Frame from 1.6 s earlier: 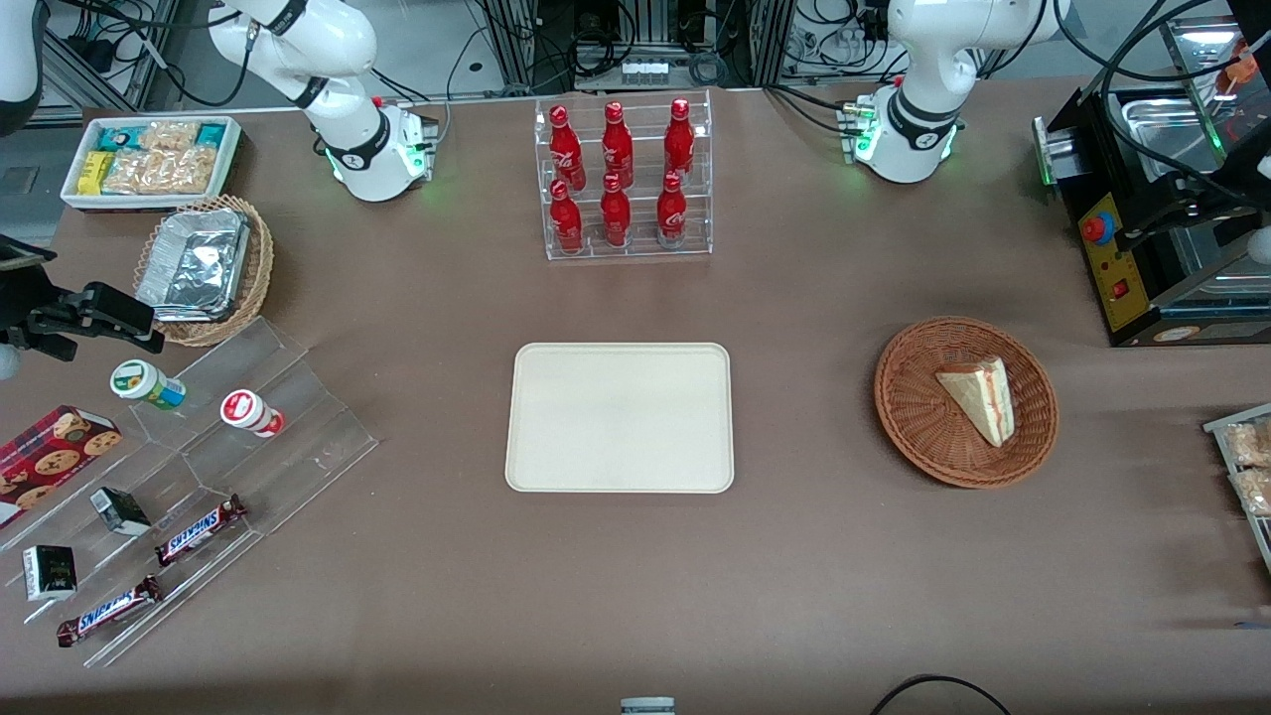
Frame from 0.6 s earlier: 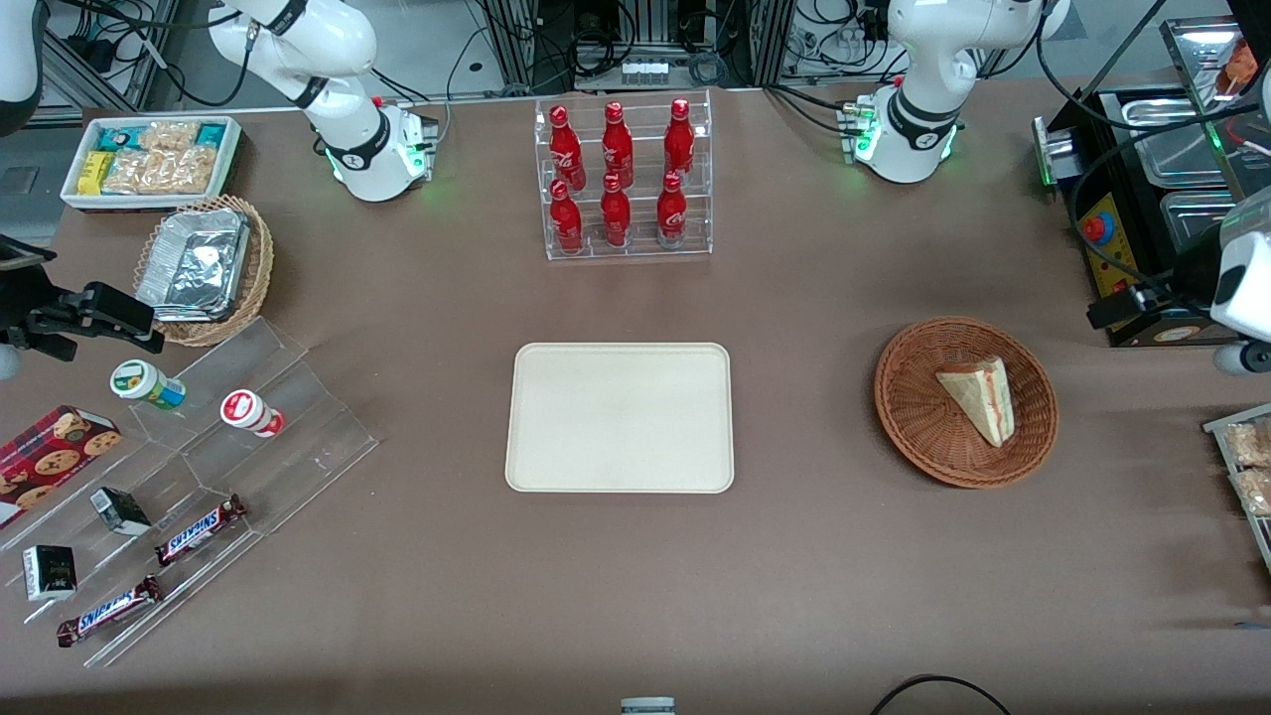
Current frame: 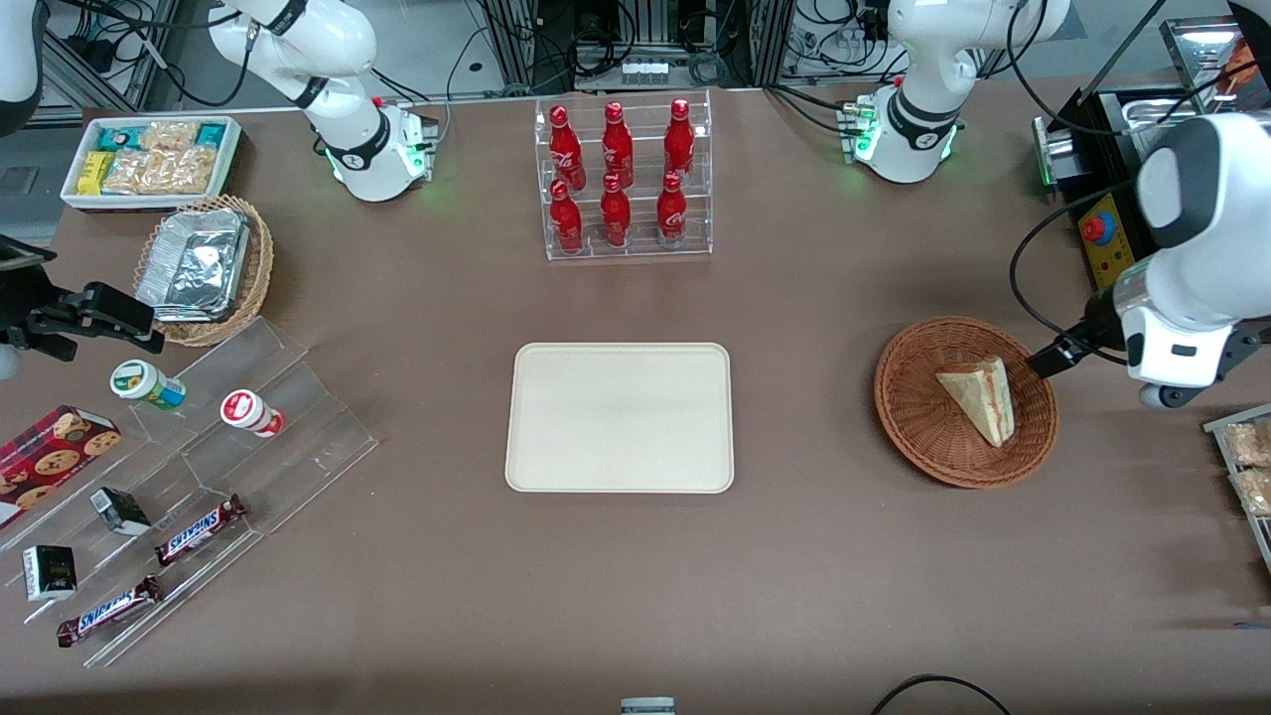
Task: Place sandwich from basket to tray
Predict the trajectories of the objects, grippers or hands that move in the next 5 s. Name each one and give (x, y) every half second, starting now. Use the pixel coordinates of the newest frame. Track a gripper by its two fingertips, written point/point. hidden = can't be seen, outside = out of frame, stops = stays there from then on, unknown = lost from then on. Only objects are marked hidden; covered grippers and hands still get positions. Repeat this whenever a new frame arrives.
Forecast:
triangular sandwich: (981, 397) (981, 397) (981, 397) (981, 397) (981, 397) (981, 397) (981, 397) (991, 394) (1001, 391) (971, 379) (912, 362)
gripper: (1034, 363)/(1085, 325) (1003, 373)/(1041, 332) (993, 373)/(1027, 332) (983, 377)/(1014, 336) (978, 377)/(1007, 336) (969, 387)/(999, 349) (968, 390)/(999, 355) (975, 383)/(988, 369) (992, 376)/(1000, 367) (985, 360)/(996, 350) (908, 327)/(922, 318)

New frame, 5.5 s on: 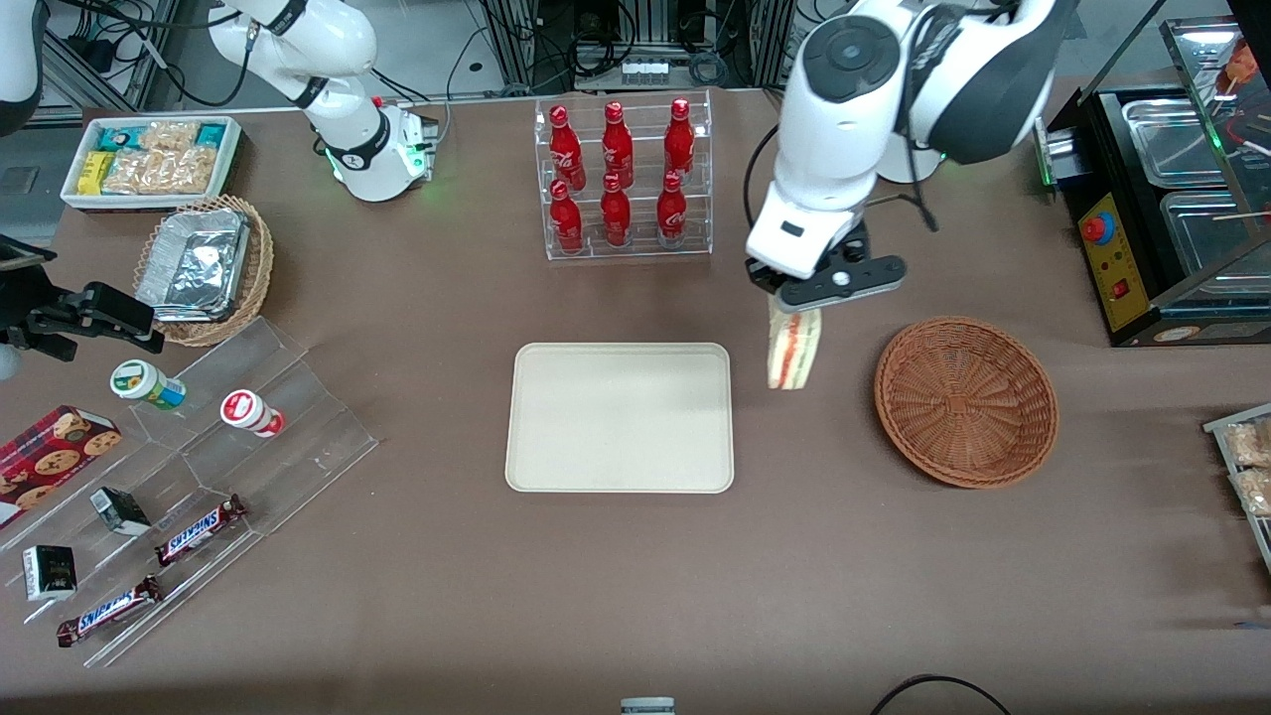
triangular sandwich: (792, 346) (723, 376) (701, 397) (686, 412) stops
gripper: (790, 300)/(803, 297) (723, 334)/(733, 332) (693, 360)/(701, 357) (673, 377)/(681, 375) (676, 386)/(684, 384) (678, 389)/(685, 387) (663, 394)/(695, 385) (657, 390)/(712, 369) (738, 340)/(803, 311) (870, 285)/(947, 260) (1003, 288)/(1084, 273)

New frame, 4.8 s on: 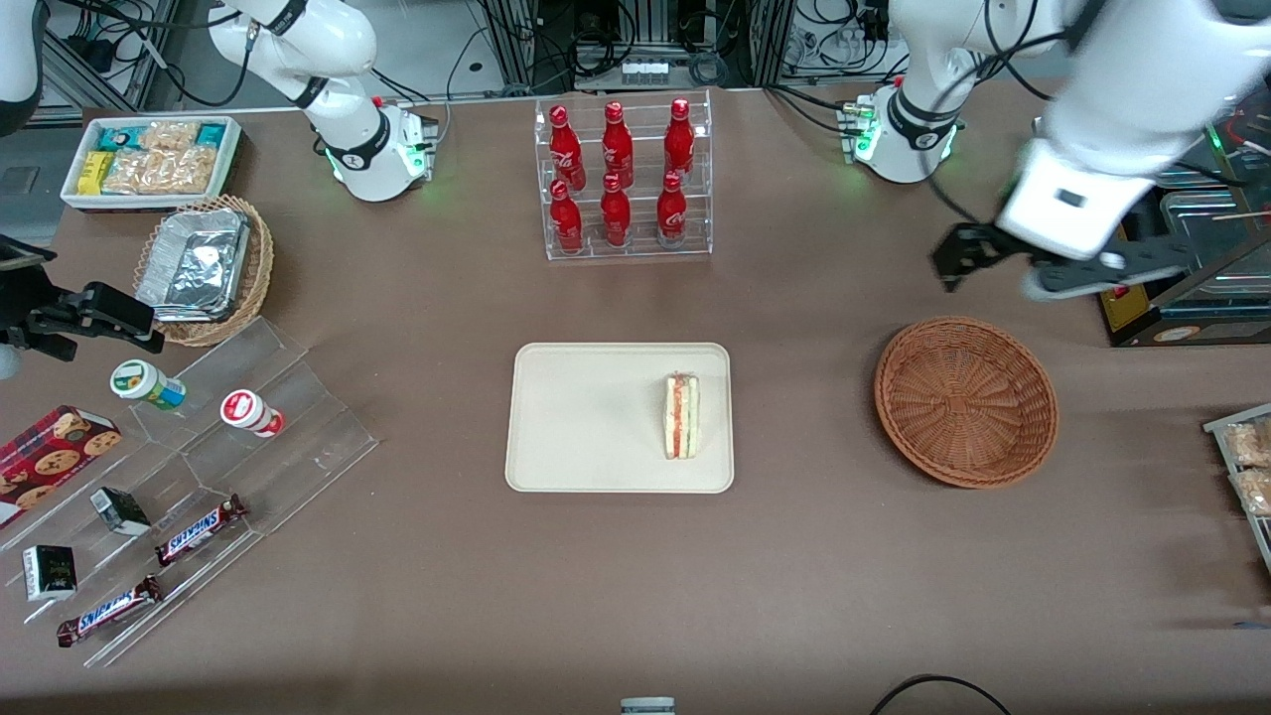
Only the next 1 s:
gripper: (950, 285)/(1029, 267) (1060, 286)/(1141, 273) (1088, 278)/(1169, 265)

